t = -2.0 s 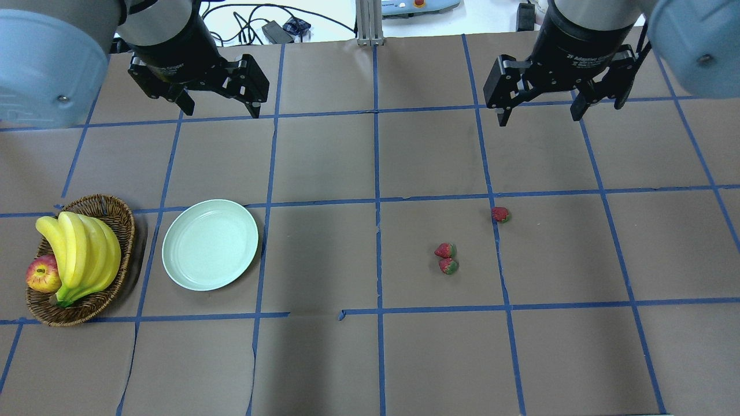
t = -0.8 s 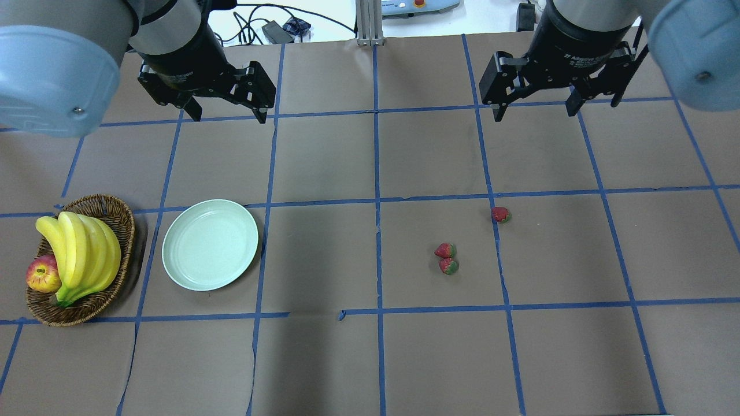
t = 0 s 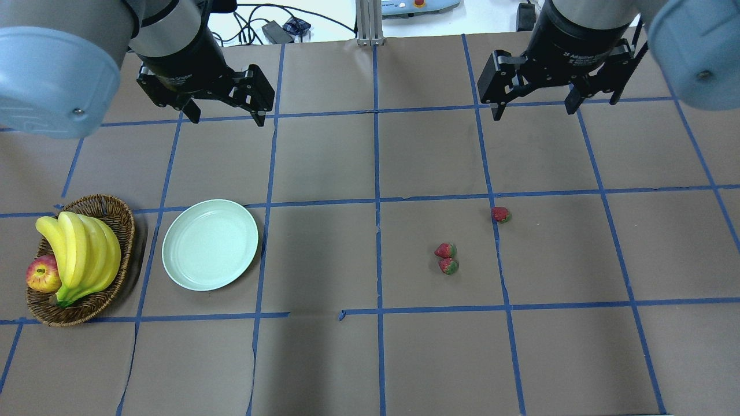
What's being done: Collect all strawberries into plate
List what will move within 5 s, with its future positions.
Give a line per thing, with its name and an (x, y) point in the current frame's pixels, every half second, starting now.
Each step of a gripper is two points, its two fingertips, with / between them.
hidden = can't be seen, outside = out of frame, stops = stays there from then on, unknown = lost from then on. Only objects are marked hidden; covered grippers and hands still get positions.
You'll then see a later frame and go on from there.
red strawberry: (501, 215) (501, 215) (501, 215) (501, 215) (501, 215) (501, 215) (501, 215) (501, 215) (501, 215) (499, 212) (462, 199)
robot's left gripper: (201, 119)/(260, 121) (201, 120)/(261, 122) (200, 120)/(260, 122) (201, 121)/(260, 123) (201, 122)/(260, 124) (203, 130)/(262, 132) stops
robot's right gripper: (497, 114)/(565, 109) (496, 115)/(564, 110) (496, 116)/(563, 111) (496, 122)/(562, 117) (488, 152)/(545, 146) (496, 185)/(544, 182) (488, 212)/(531, 210) (484, 212)/(522, 209) (486, 213)/(515, 210) (491, 211)/(508, 210) (464, 192)/(480, 192)

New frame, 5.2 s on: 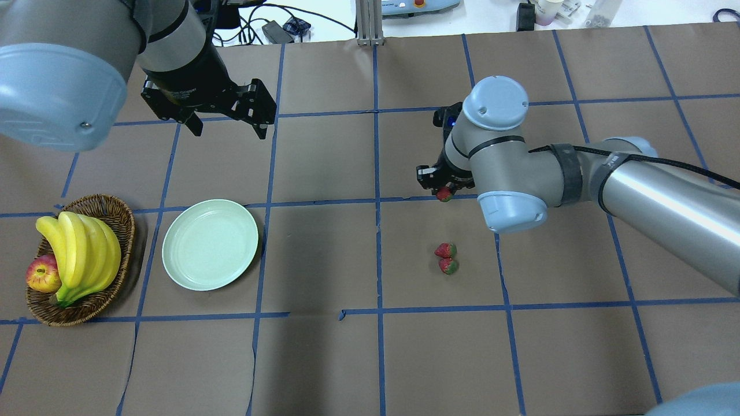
red strawberry: (445, 193) (402, 213) (358, 232) (348, 224) (348, 221) (348, 221) (348, 221) (348, 221) (348, 221) (348, 221) hidden
red strawberry: (445, 251) (445, 251) (445, 251) (445, 251) (445, 251) (445, 251) (446, 251) (451, 250) (440, 235) (399, 223) (354, 241)
robot's right gripper: (439, 191)/(454, 190) (363, 209)/(379, 210) (339, 234)/(357, 234) (335, 227)/(376, 226) (396, 220)/(439, 214) (428, 240)/(471, 233) (433, 254)/(473, 248) (439, 254)/(466, 251) (434, 238)/(452, 237) (389, 225)/(408, 225) (342, 244)/(360, 243)

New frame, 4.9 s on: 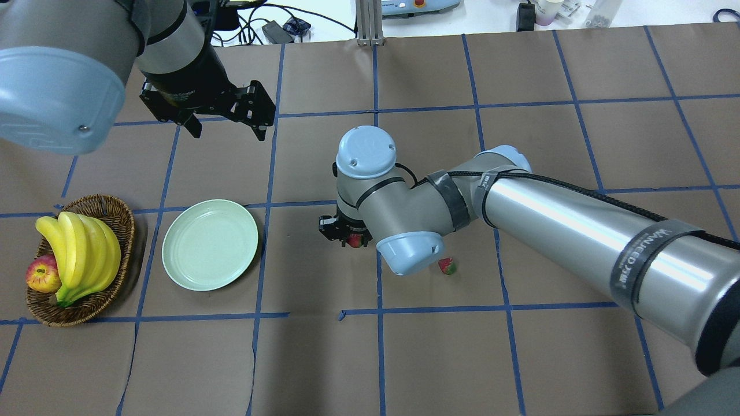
red strawberry: (356, 239) (346, 246) (339, 251) stops
red strawberry: (449, 266) (449, 266) (449, 266) (449, 266) (449, 266) (449, 266) (446, 265) (424, 258) (403, 251) (384, 247) (369, 251)
robot's right gripper: (348, 241)/(367, 241) (332, 253)/(350, 253) (325, 247)/(364, 245) (385, 241)/(429, 232) (427, 272)/(470, 260) (429, 278)/(469, 265) (429, 277)/(466, 266) (438, 271)/(454, 266) (421, 250)/(435, 247) (365, 254)/(380, 252) (353, 255)/(368, 253)

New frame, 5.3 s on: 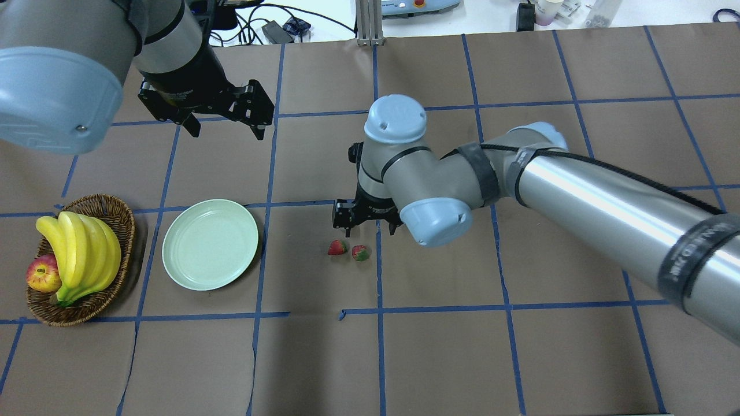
red strawberry: hidden hidden hidden (348, 221) (348, 221) (348, 221) (347, 221) (344, 216) (299, 222) (252, 239) hidden
robot's left gripper: (200, 133)/(259, 135) (206, 142)/(264, 144) (243, 187)/(297, 186) (279, 221)/(326, 219) (300, 214)/(342, 210) (321, 217)/(358, 211) (332, 226)/(360, 221) (336, 221)/(353, 219) (292, 225)/(309, 225) (229, 245)/(246, 247) (212, 245)/(237, 247)
robot's right gripper: (351, 233)/(389, 232) (421, 162)/(473, 163) (484, 124)/(543, 121) (509, 114)/(570, 107) (507, 117)/(568, 111) stops

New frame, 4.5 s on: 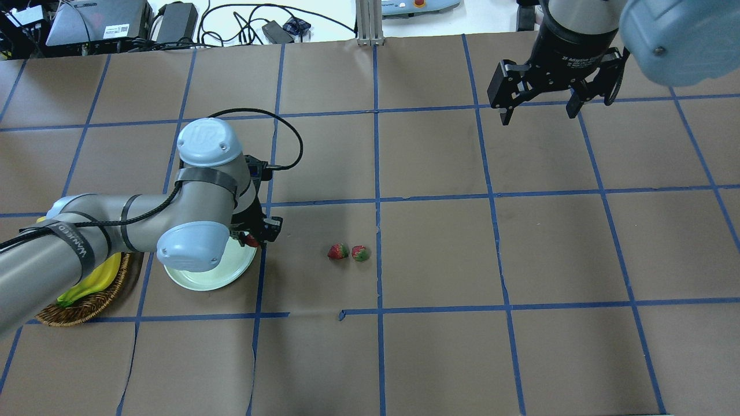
red strawberry: (252, 239) hidden hidden hidden hidden hidden hidden (216, 243) stops
red strawberry: (338, 252) (338, 252) (338, 252) (338, 252) (338, 252) (338, 252) (330, 245) (305, 237) (251, 237) (233, 241) (236, 243)
robot's left gripper: (231, 245)/(248, 246) (212, 245)/(237, 248) (244, 234)/(287, 228) (301, 250)/(336, 225) (319, 265)/(346, 234) (325, 265)/(345, 239) (335, 258)/(344, 246) (304, 242)/(316, 233) (245, 243)/(259, 236) (226, 249)/(241, 242) (243, 241)/(281, 219)

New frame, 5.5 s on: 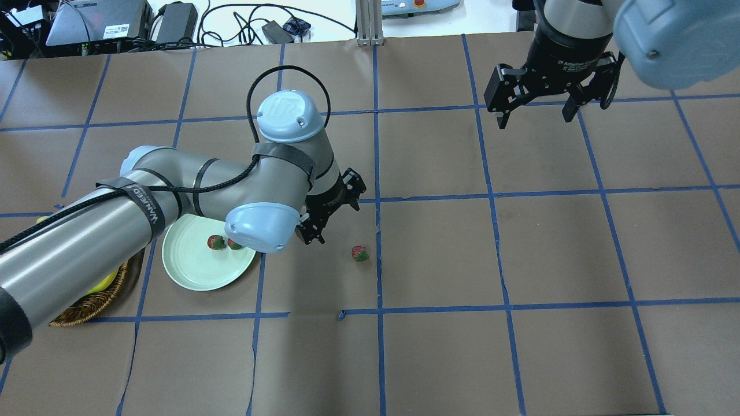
red strawberry: (360, 253) (360, 253) (360, 253) (360, 253) (330, 248) (283, 240) (237, 232) (209, 244) (208, 264) (213, 273) (213, 273)
robot's left gripper: (319, 239)/(351, 209) (345, 261)/(379, 238) (346, 269)/(375, 252) (350, 262)/(373, 249) (355, 258)/(368, 251) (327, 246)/(341, 240) (240, 241)/(255, 237) (186, 243)/(202, 239) (175, 242)/(203, 235) (166, 179)/(217, 171) (198, 122)/(257, 117)

